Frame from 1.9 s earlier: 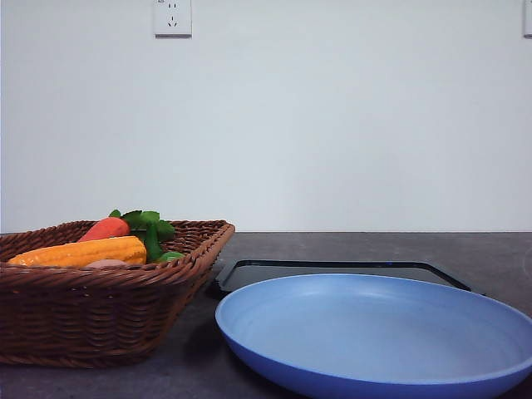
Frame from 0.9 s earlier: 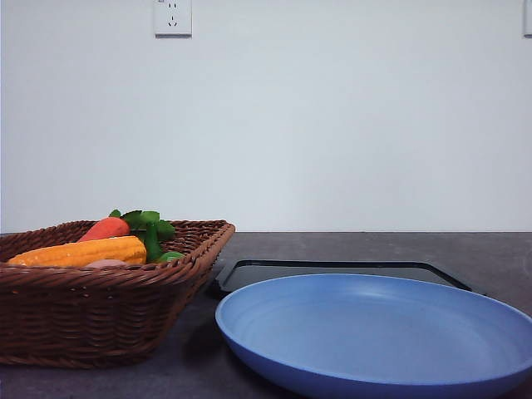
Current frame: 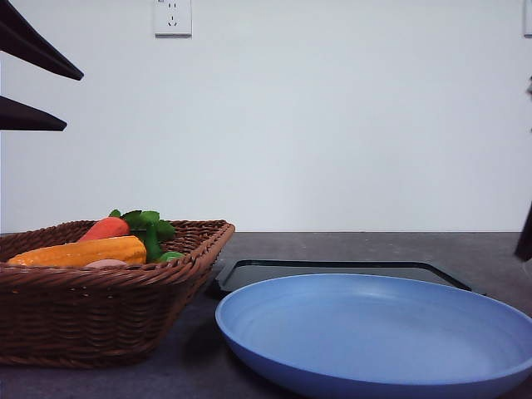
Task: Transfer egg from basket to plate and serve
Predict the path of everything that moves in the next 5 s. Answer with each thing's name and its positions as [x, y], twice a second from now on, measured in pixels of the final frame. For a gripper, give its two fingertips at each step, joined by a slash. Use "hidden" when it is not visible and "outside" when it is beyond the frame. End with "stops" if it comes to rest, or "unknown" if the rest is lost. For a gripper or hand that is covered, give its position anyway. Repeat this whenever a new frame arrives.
brown egg: [107, 282] [107, 282] [107, 282] [107, 282] [107, 282] [105, 282] [102, 282] [121, 220] [307, 89] [371, 223] [377, 234]
blue plate: [379, 335] [388, 340] [400, 331] [416, 303] [431, 276] [433, 272] [433, 272] [430, 270] [414, 252] [412, 268] [412, 268]
left gripper: [82, 76]/[66, 126] [88, 86]/[68, 139] [102, 120]/[73, 167] [130, 191]/[80, 217] [157, 262]/[87, 268] [149, 283]/[86, 286] [133, 289]/[83, 291] [149, 228]/[95, 217] [334, 72]/[287, 111] [406, 221]/[344, 231] [416, 239]/[339, 248]
right gripper: [519, 258]/[530, 283] [507, 303]/[523, 322] [500, 331]/[517, 346] outside outside outside outside outside outside outside outside

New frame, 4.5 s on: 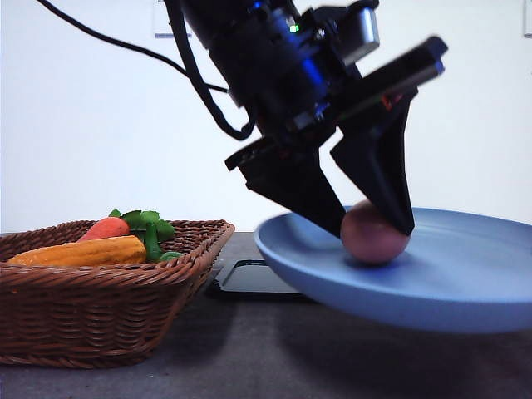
brown egg: [375, 233] [377, 235] [379, 249] [353, 258] [337, 260] [340, 260] [321, 260] stops
blue plate: [412, 269] [412, 268] [400, 265] [370, 264] [347, 266] stops
left gripper: [410, 233]/[347, 240] [416, 239]/[339, 248] outside outside outside outside [97, 86]/[91, 89] [76, 95]/[70, 102] [51, 70]/[46, 80] [27, 40]/[22, 53] outside
right gripper: outside outside [483, 252]/[494, 261] [450, 258]/[458, 264] [413, 259]/[433, 268] [433, 223]/[452, 233] [467, 138]/[475, 142] [445, 96]/[451, 103] [447, 99]/[453, 107] [456, 107]/[461, 116] [457, 107]/[462, 116]

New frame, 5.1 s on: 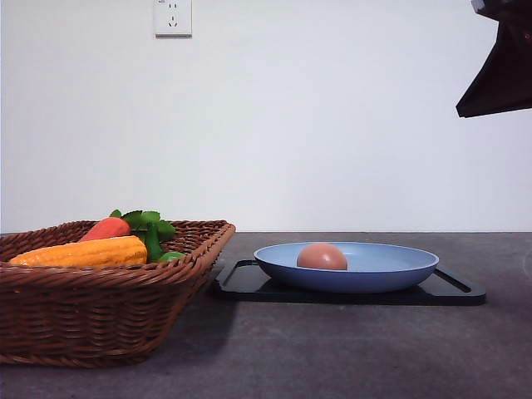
right gripper: [457, 107]/[462, 116] [457, 107]/[462, 116] [457, 107]/[462, 116] [469, 96]/[474, 105] outside outside outside outside outside outside outside

